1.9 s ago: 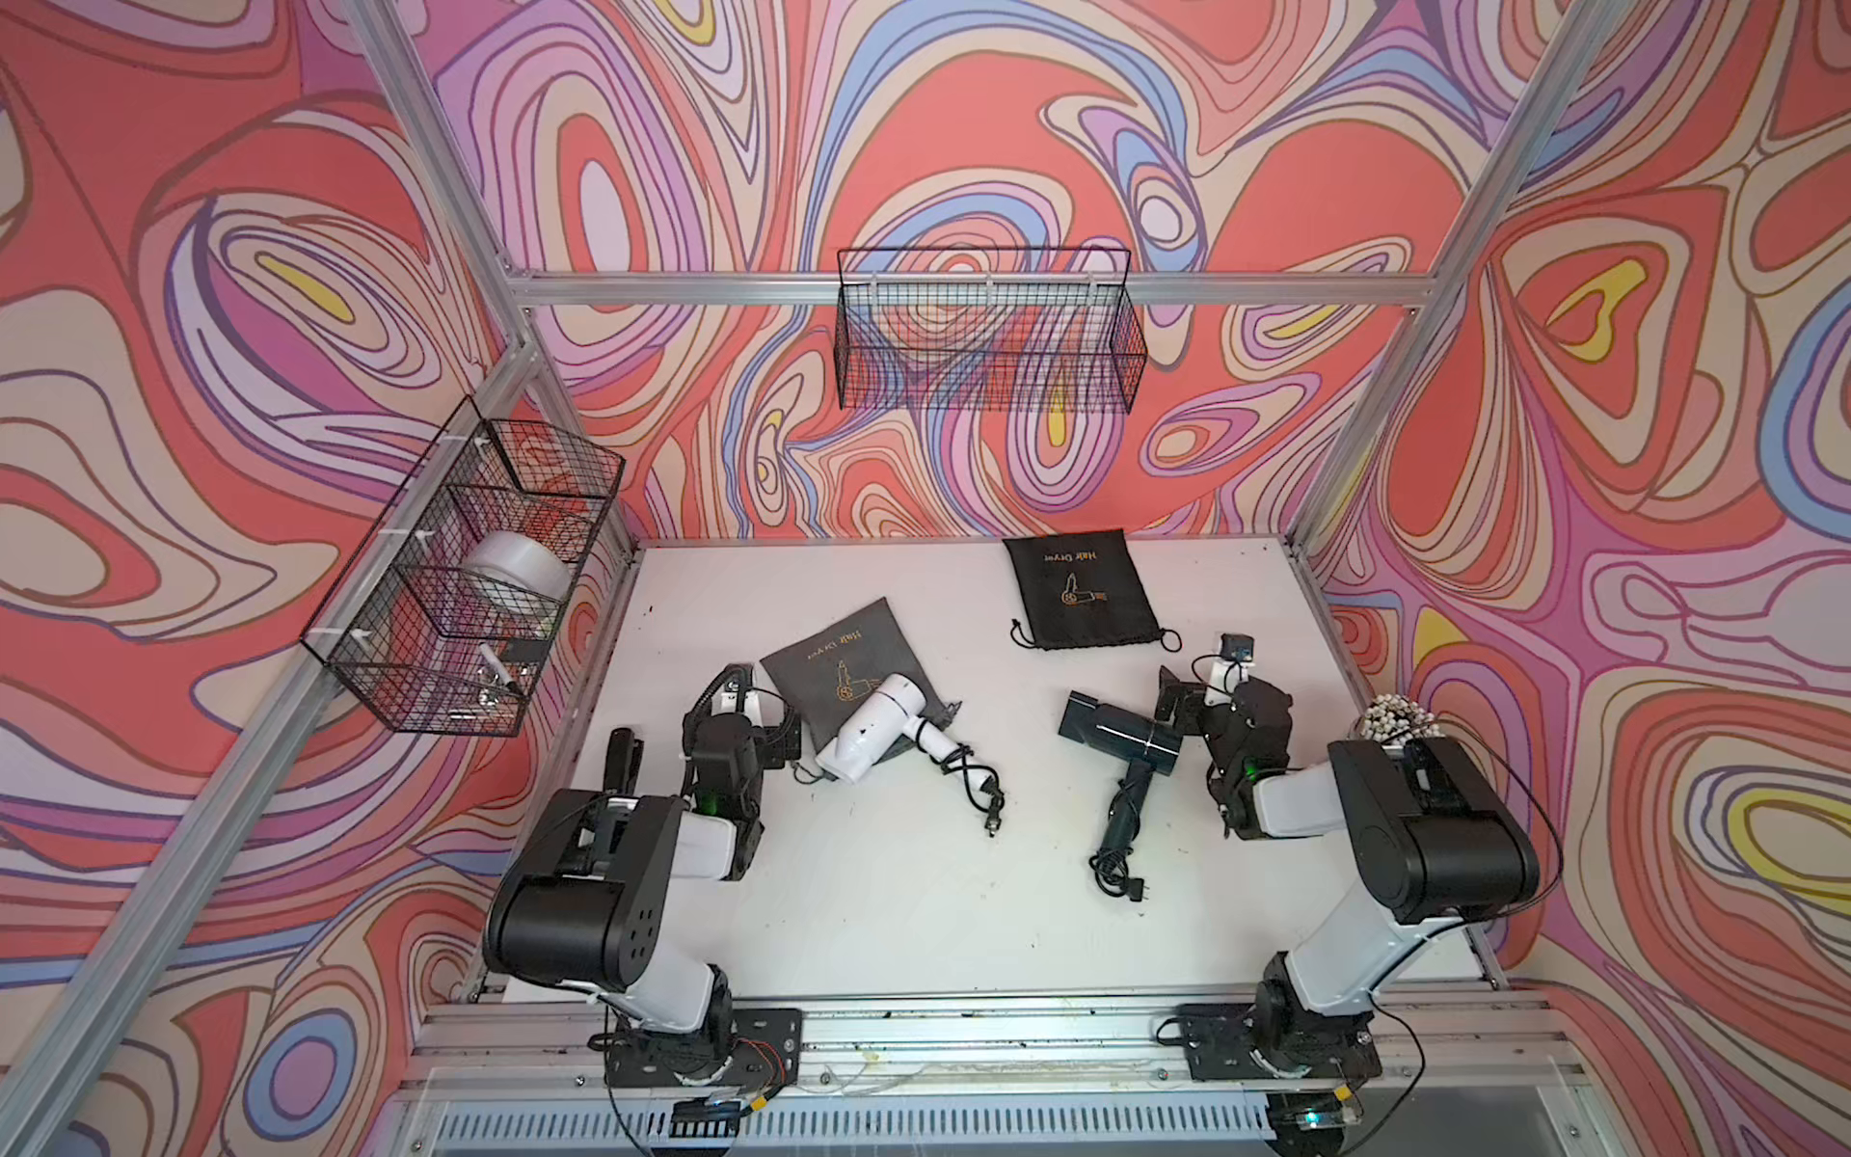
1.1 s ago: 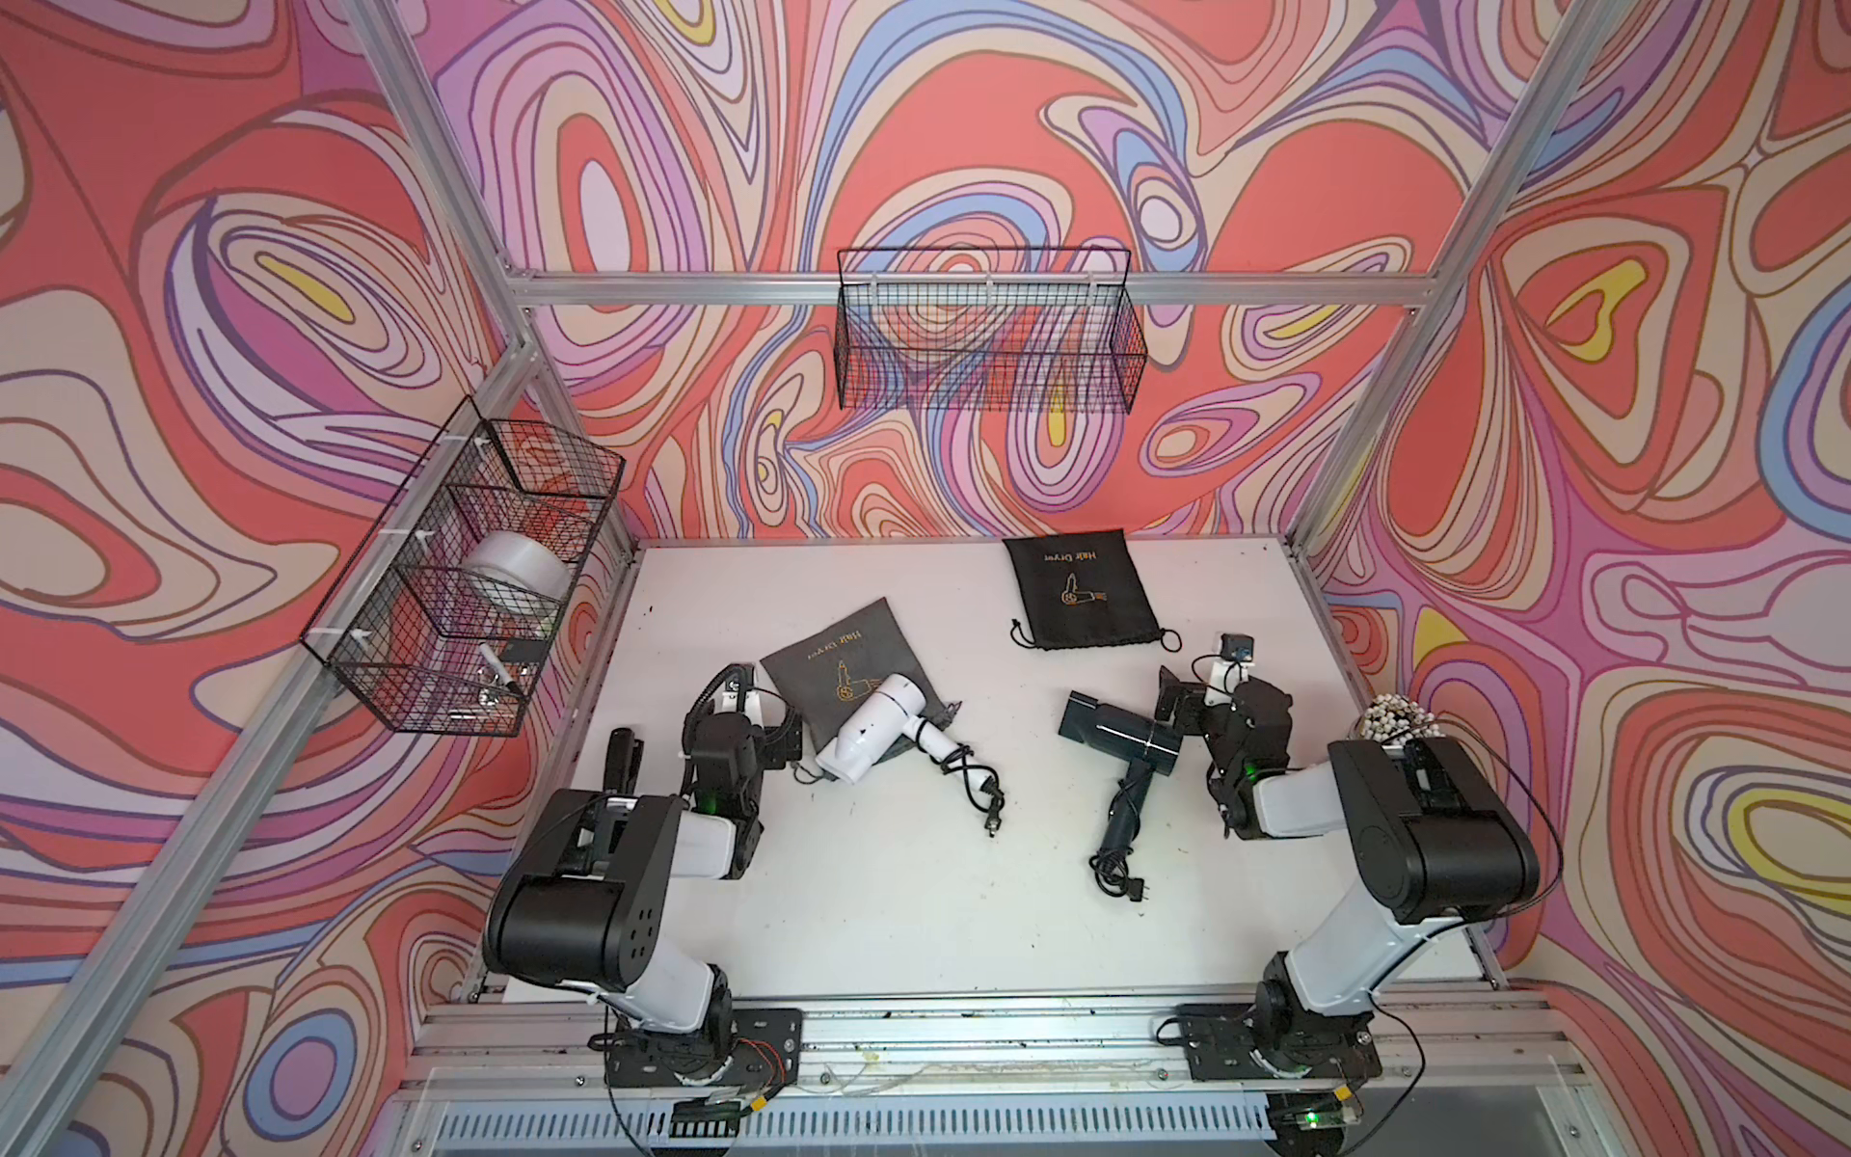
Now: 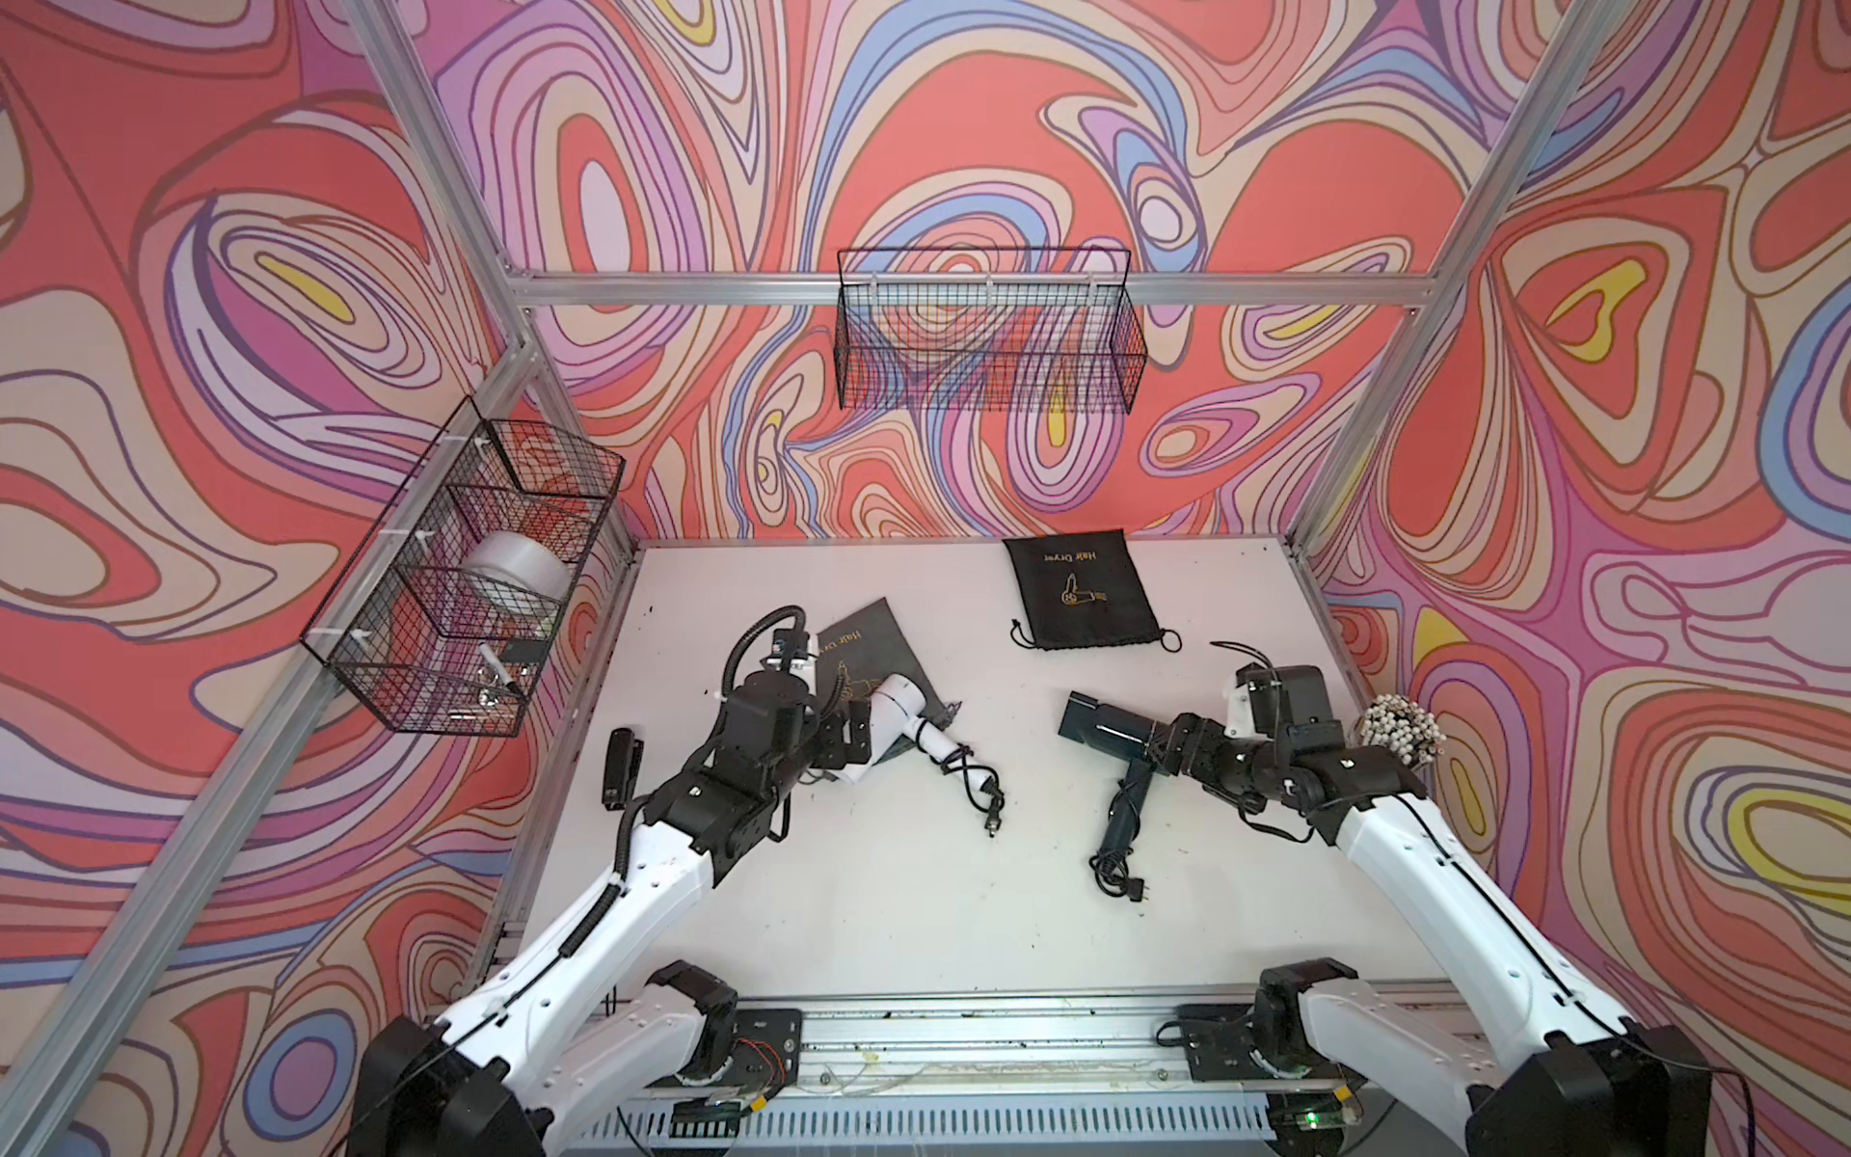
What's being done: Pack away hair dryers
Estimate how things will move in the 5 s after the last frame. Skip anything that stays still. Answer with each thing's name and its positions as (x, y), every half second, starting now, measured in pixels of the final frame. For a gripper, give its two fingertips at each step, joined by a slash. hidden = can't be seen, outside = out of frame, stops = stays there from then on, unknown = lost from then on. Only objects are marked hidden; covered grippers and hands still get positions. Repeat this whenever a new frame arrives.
dark teal hair dryer: (1119, 767) (1119, 767) (1119, 767) (1117, 760) (1098, 736) (1048, 740) (1015, 744) (1013, 745) (1011, 747) (1004, 745) (989, 734)
robot's left gripper: (793, 698)/(867, 702) (854, 723)/(927, 741) (853, 728)/(925, 745) (854, 728)/(926, 744) (882, 647)/(947, 652) (955, 651)/(1002, 661) (973, 681)/(1009, 695) (984, 702)/(1010, 715) (985, 709)/(1010, 721) (980, 708)/(1010, 716) (967, 706)/(1001, 709)
robot's right gripper: (1152, 746)/(1201, 772) (1108, 810)/(1158, 831) (1108, 818)/(1143, 829) (1112, 810)/(1135, 818) (1100, 785)/(1122, 785) (1042, 795)/(1062, 782) (1033, 790)/(1053, 775) (1028, 790)/(1048, 776) (1027, 794)/(1047, 782) (1015, 776)/(1036, 772) (998, 755)/(1016, 758)

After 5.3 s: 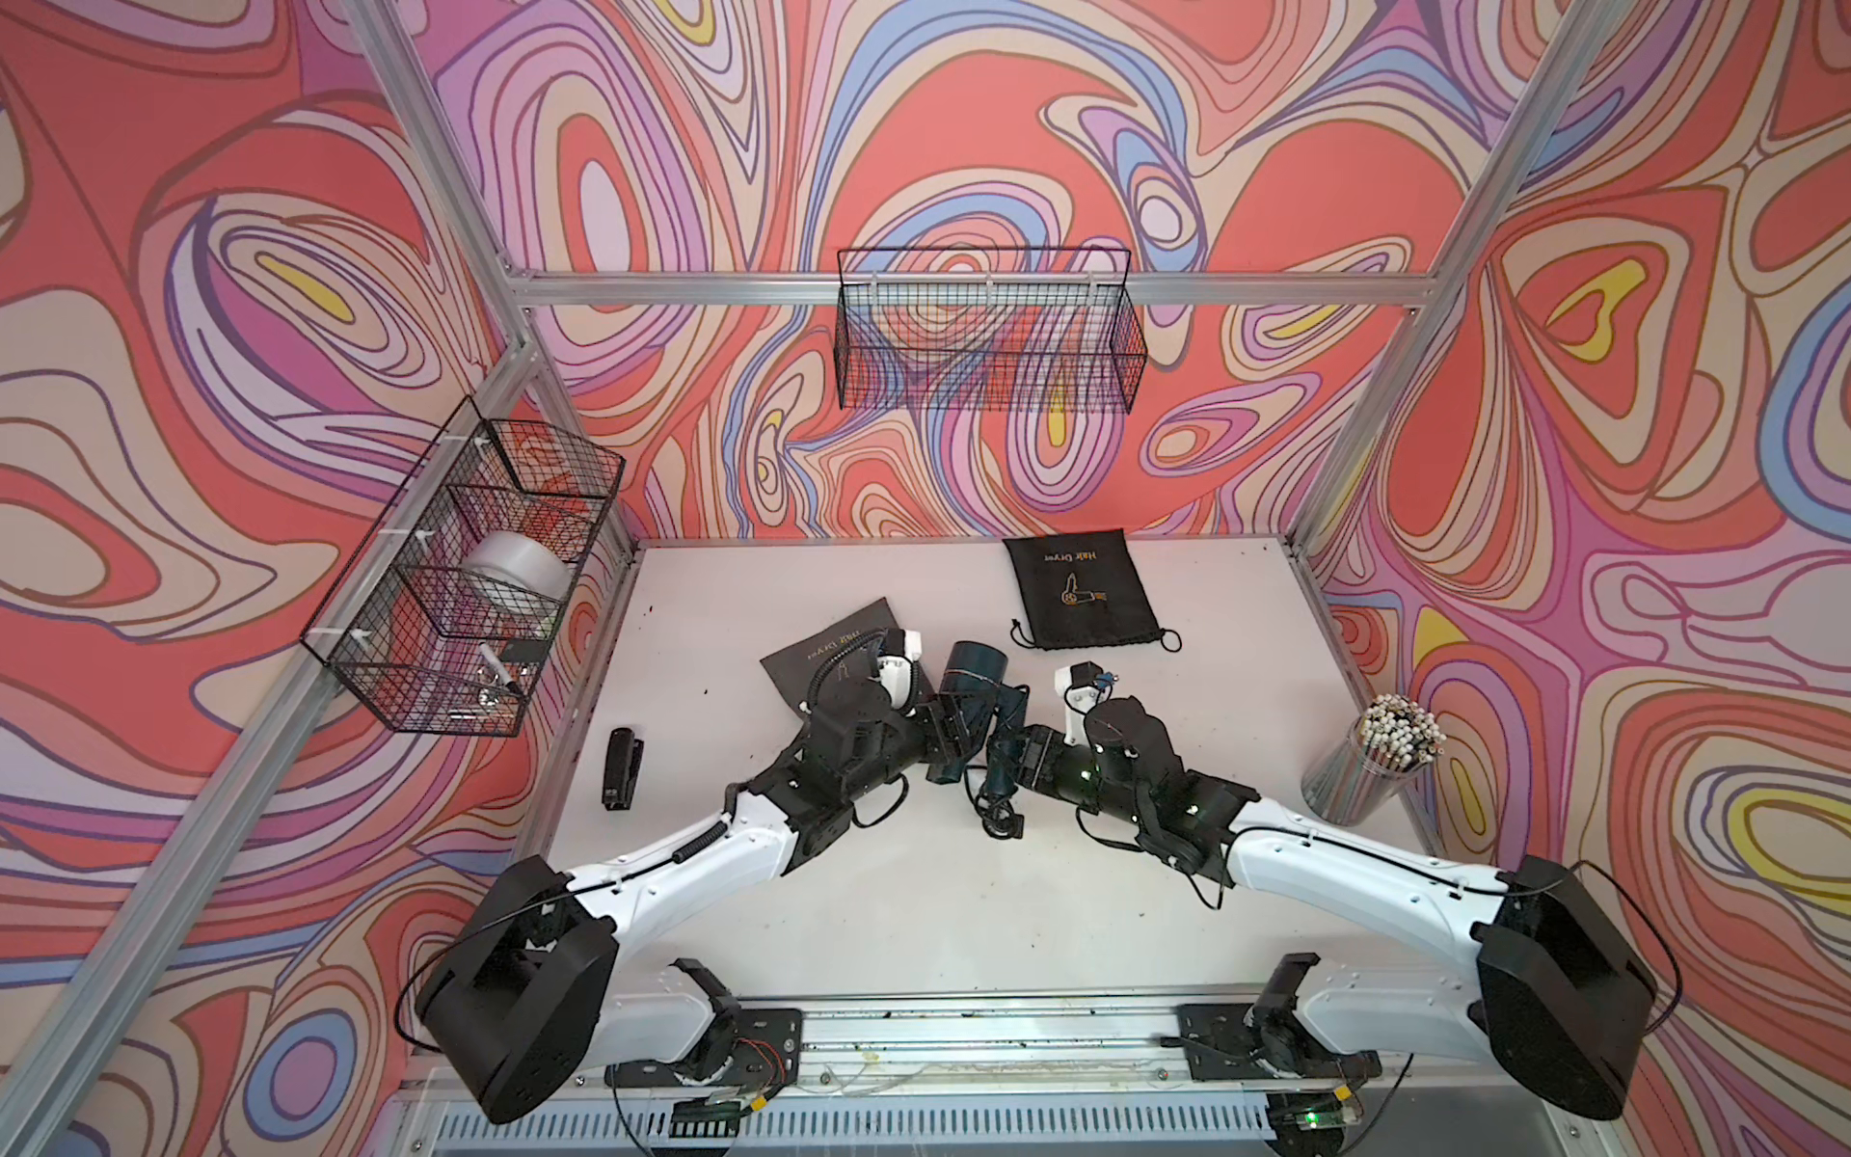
dark teal hair dryer: (980, 729) (986, 734) (974, 738) (979, 731) (989, 726) (1009, 718) (1044, 706) (1141, 715) (1160, 752) stops
robot's left gripper: (957, 703)/(993, 701) (959, 703)/(994, 697) (936, 722)/(971, 710) (960, 711)/(987, 696) (974, 707)/(999, 692) (982, 697)/(1006, 684) (991, 672)/(1037, 664) (1004, 602)/(1053, 615) (1018, 607)/(1065, 636) (1039, 607)/(1091, 635) (1032, 627)/(1077, 637)
robot's right gripper: (988, 741)/(1004, 747) (990, 735)/(1005, 743) (1021, 724)/(1048, 735) (1024, 739)/(1042, 751) (1006, 733)/(1017, 742) (1011, 725)/(1018, 732) (1059, 713)/(1067, 721) (1156, 722)/(1171, 736) (1173, 755)/(1191, 770) stops

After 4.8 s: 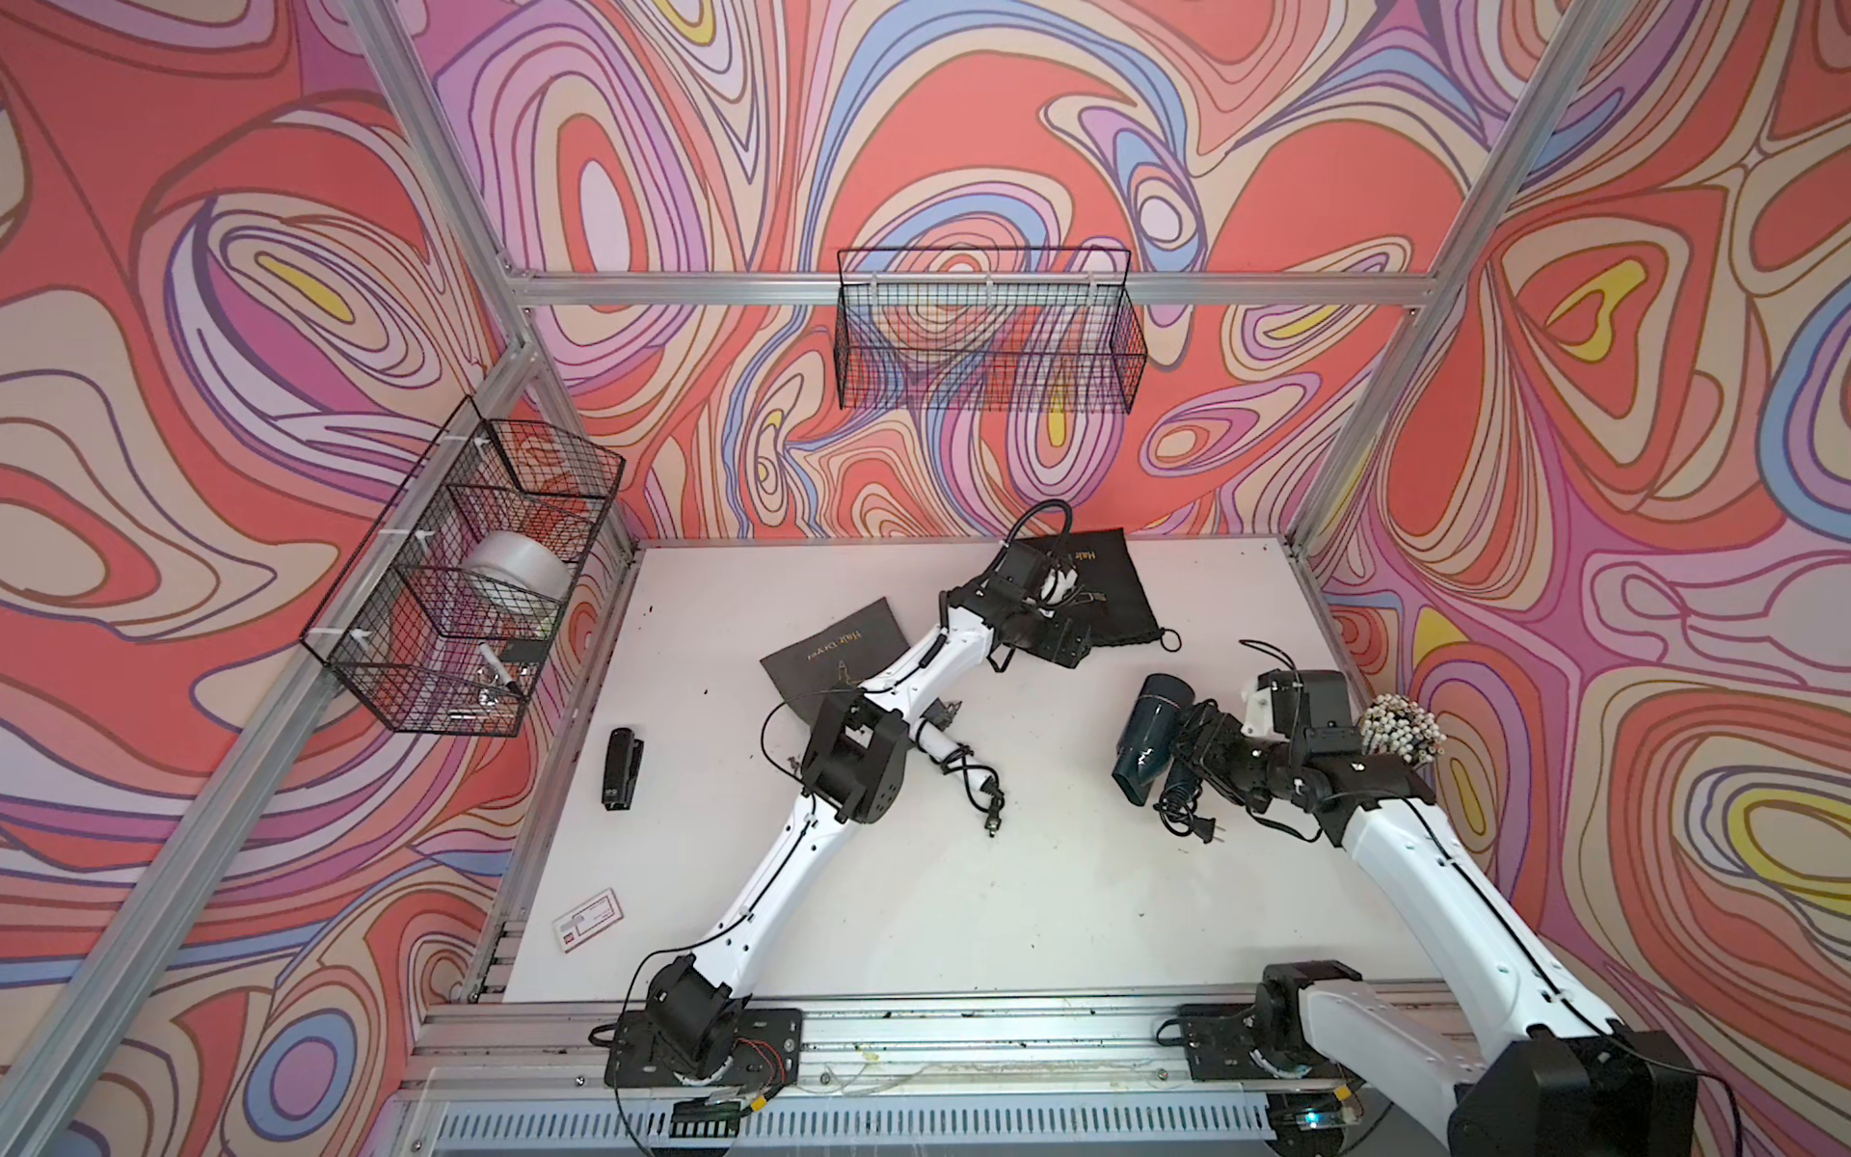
dark teal hair dryer: (1163, 746) (1163, 746) (1168, 758) (1168, 794) (1161, 812) (1159, 817) stops
black drawstring bag: (1079, 590) (1073, 599) (1073, 654) (1066, 680) stops
robot's left gripper: (1039, 629)/(1090, 647) (1045, 648)/(1075, 654) (1053, 721)/(1075, 728) (1026, 714)/(1064, 733) (1028, 709)/(1061, 741) (1034, 719)/(1061, 749) (1034, 731)/(1061, 761) (1033, 740)/(1059, 772) (1037, 742)/(1062, 773) (1044, 752)/(1054, 765) (1051, 741)/(1060, 752)
robot's right gripper: (1174, 745)/(1192, 761) (1174, 747)/(1192, 762) (1180, 759)/(1197, 775) (1186, 799)/(1202, 816) (1171, 814)/(1187, 831) stops

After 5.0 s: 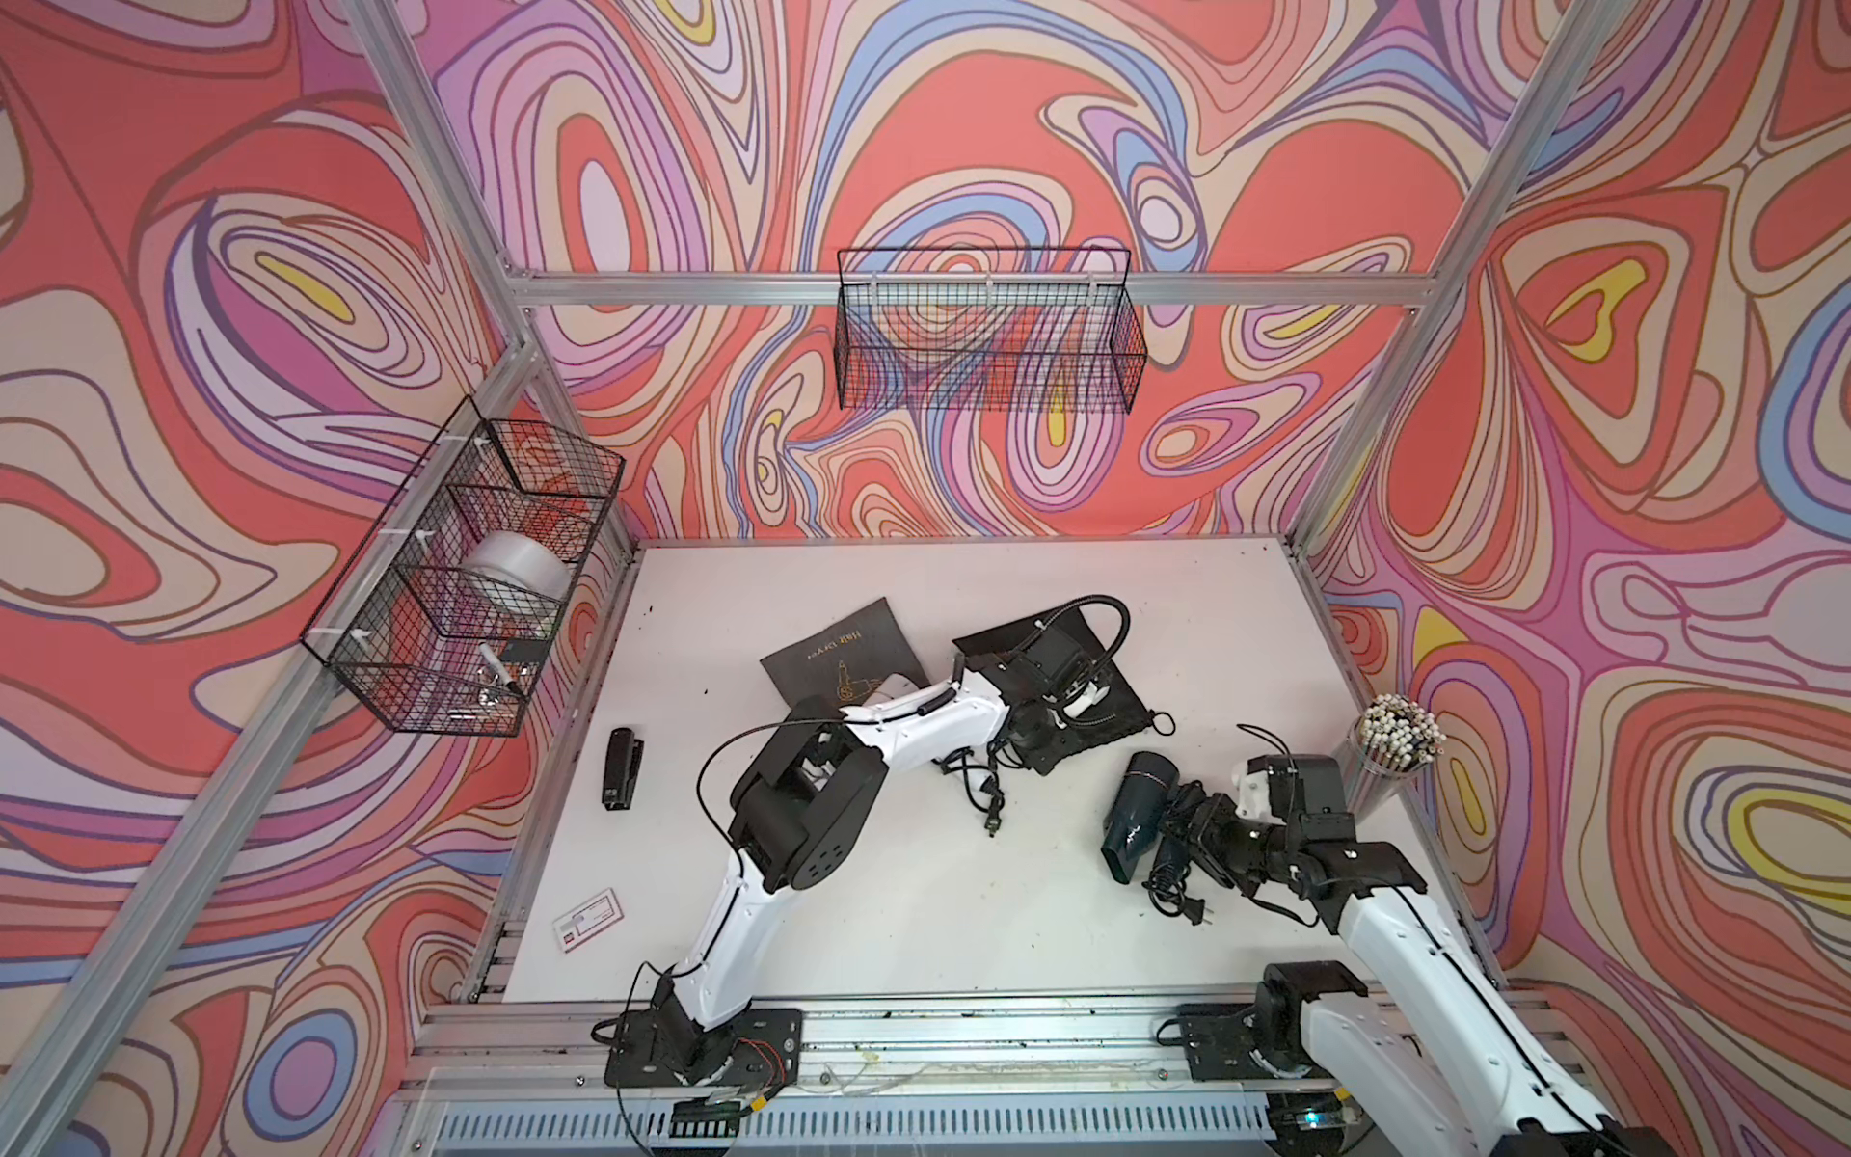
dark teal hair dryer: (1151, 824) (1148, 821) (1148, 822) (1148, 823) (1148, 824) (1148, 824) (1148, 824) (1130, 822) (1112, 820) (1101, 814) (1095, 807)
robot's left gripper: (1051, 741)/(1060, 752) (1055, 727)/(1072, 745) (1044, 745)/(1063, 765) (1050, 752)/(1055, 758) (1054, 746)/(1056, 748) (1055, 744)/(1058, 748) (1056, 750)/(1058, 752) (1059, 739)/(1060, 740) (1092, 732)/(1093, 732) (1084, 737)/(1084, 738) (1102, 738)/(1102, 739)
robot's right gripper: (1162, 825)/(1177, 842) (1158, 820)/(1173, 836) (1157, 823)/(1172, 839) (1157, 823)/(1172, 839) (1157, 822)/(1172, 839) (1156, 822)/(1170, 838) (1155, 823)/(1170, 839) (1148, 822)/(1163, 838) (1111, 820)/(1127, 832) (1107, 810)/(1123, 821) (1100, 801)/(1115, 811)

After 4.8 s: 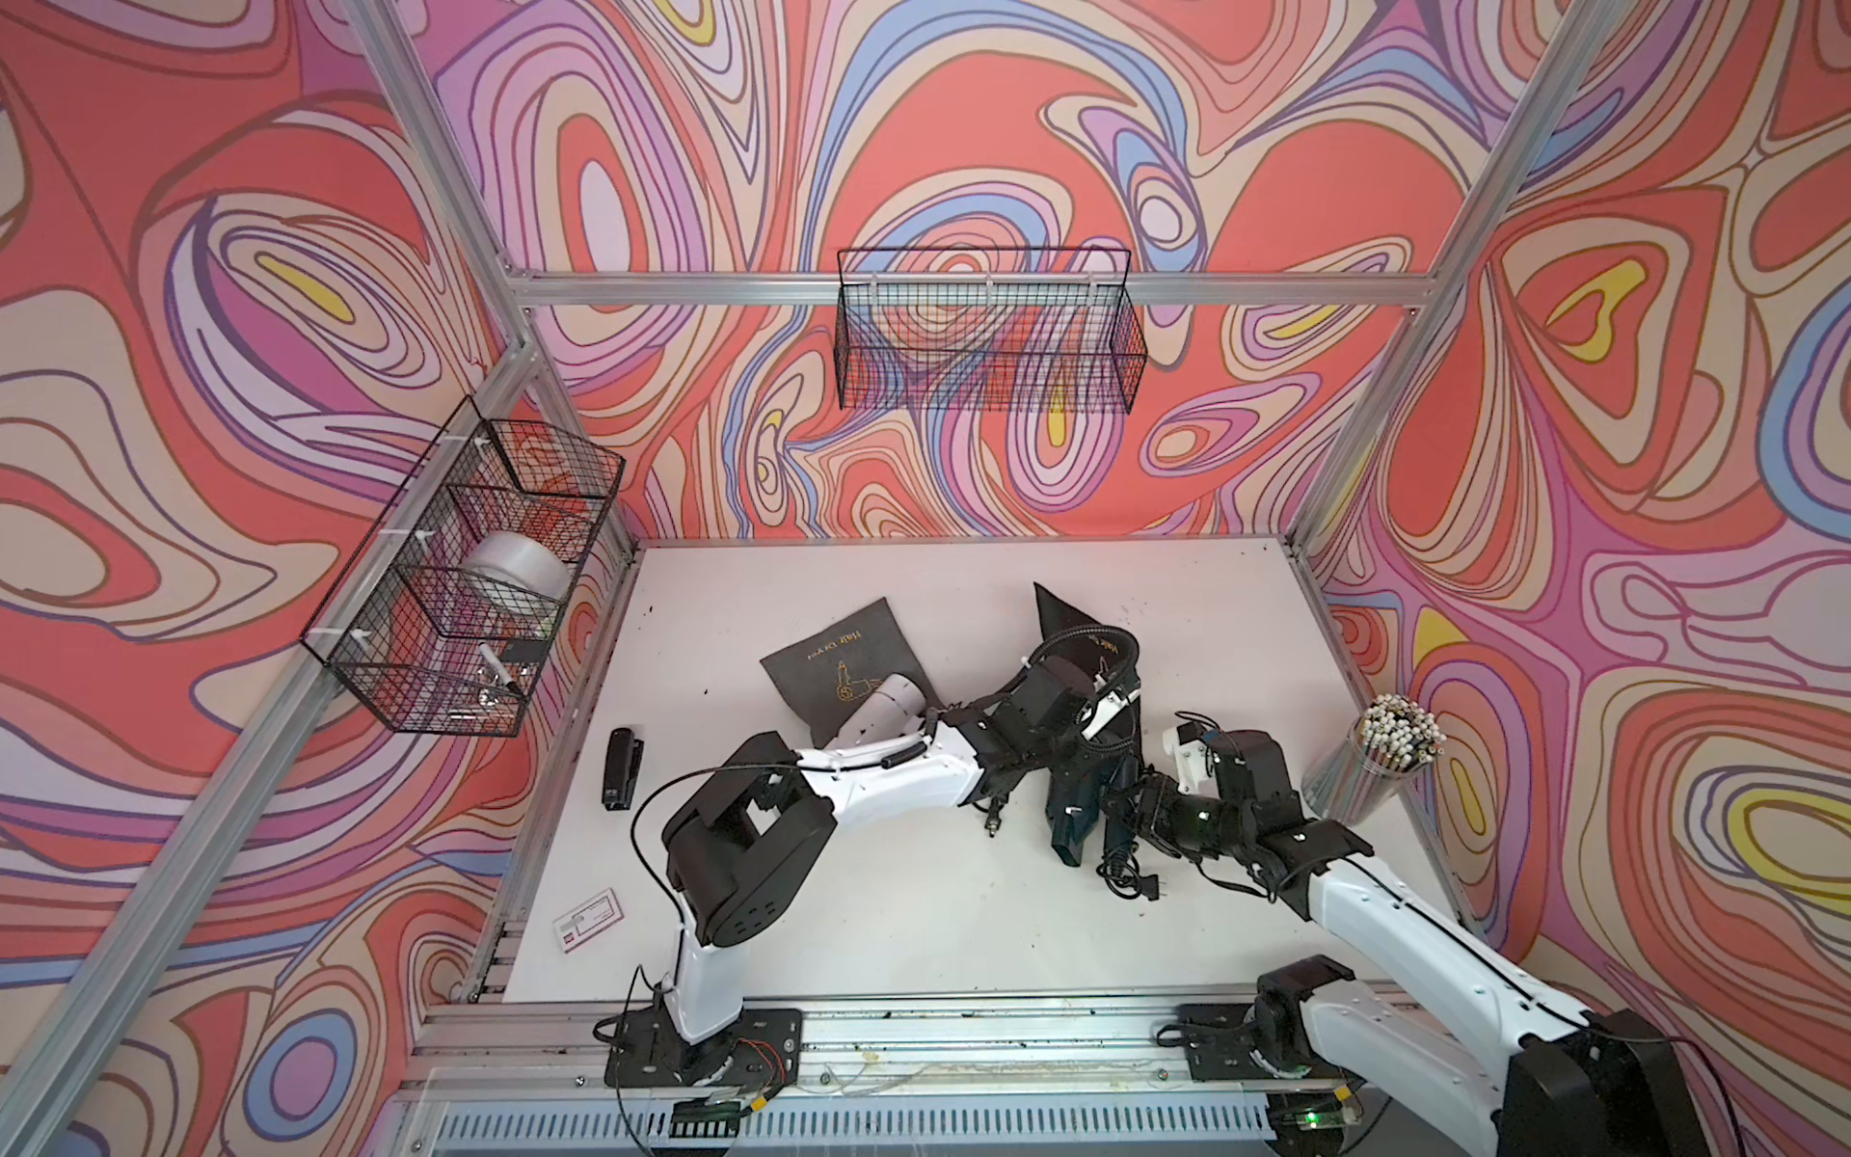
black drawstring bag: (1085, 686) (1092, 680) (1091, 682) (1083, 687) (1068, 707) (1056, 720) (1048, 724) (1054, 709) (1063, 706) (1075, 710) (1077, 712)
robot's left gripper: (1100, 730)/(1101, 731) (1111, 734)/(1111, 735) (1097, 743)/(1098, 744) (1088, 743)/(1088, 743) (1067, 755)/(1068, 756) (1049, 774)/(1050, 775) (1064, 757)/(1065, 758) (1096, 744)/(1097, 744) (1065, 762)/(1066, 763) (1046, 753)/(1046, 754) (1035, 741)/(1035, 742)

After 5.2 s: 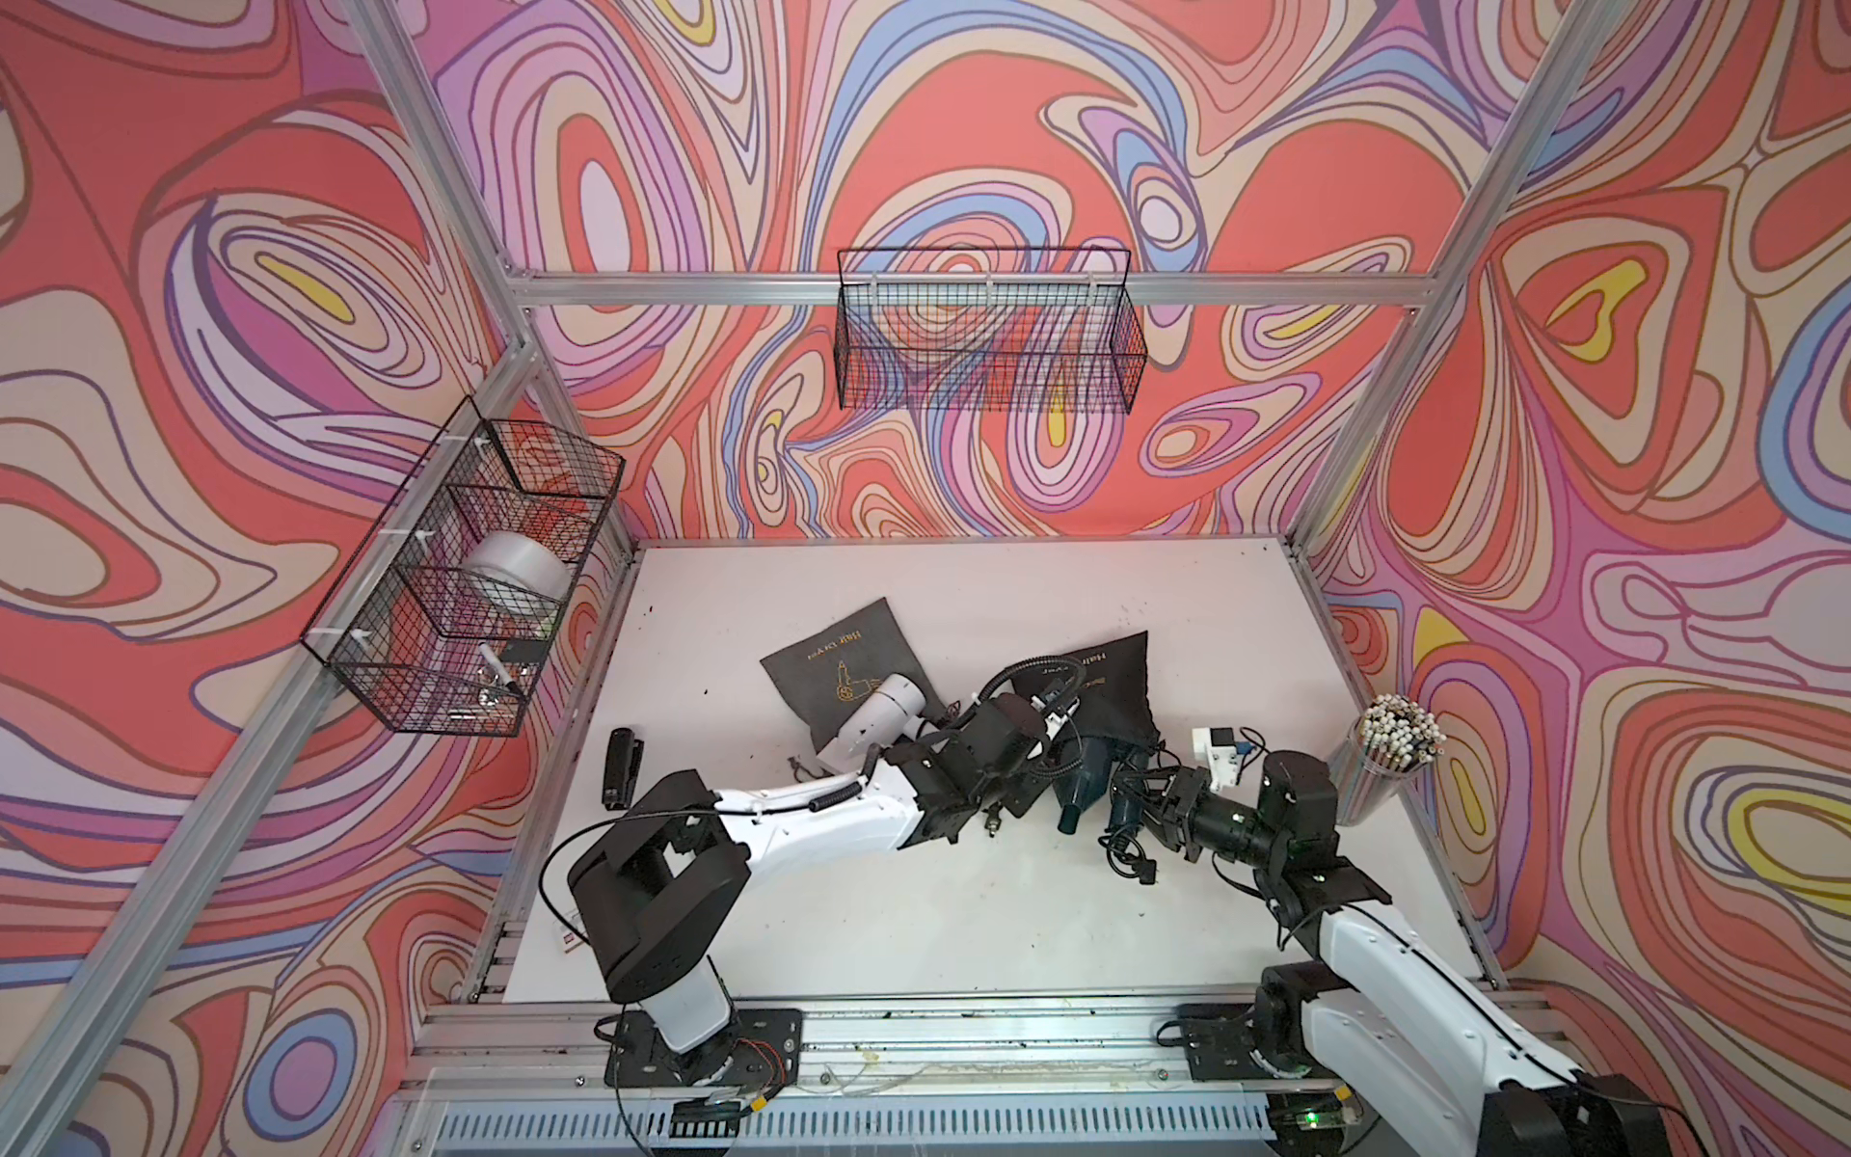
dark teal hair dryer: (1099, 775) (1099, 772) (1094, 786) (1085, 779) (1090, 770) (1096, 761) (1099, 758) (1099, 752) (1102, 747) (1106, 735) (1109, 727)
robot's left gripper: (1036, 748)/(1037, 749) (1048, 772)/(1049, 773) (1089, 737)/(1090, 738) (1084, 767)/(1085, 768) (1060, 760)/(1061, 760) (1061, 782)/(1062, 783) (1069, 779)/(1070, 780) (1077, 771)/(1078, 772) (1071, 762)/(1072, 763) (1092, 784)/(1093, 786) (1120, 770)/(1121, 771)
robot's right gripper: (1115, 777)/(1119, 792) (1115, 773)/(1118, 790) (1099, 789)/(1107, 803) (1087, 775)/(1094, 788) (1107, 757)/(1111, 770) (1119, 749)/(1122, 766) (1126, 744)/(1128, 762) (1133, 739)/(1133, 759) (1137, 735)/(1135, 755) (1143, 725)/(1140, 745) (1139, 708)/(1141, 728)

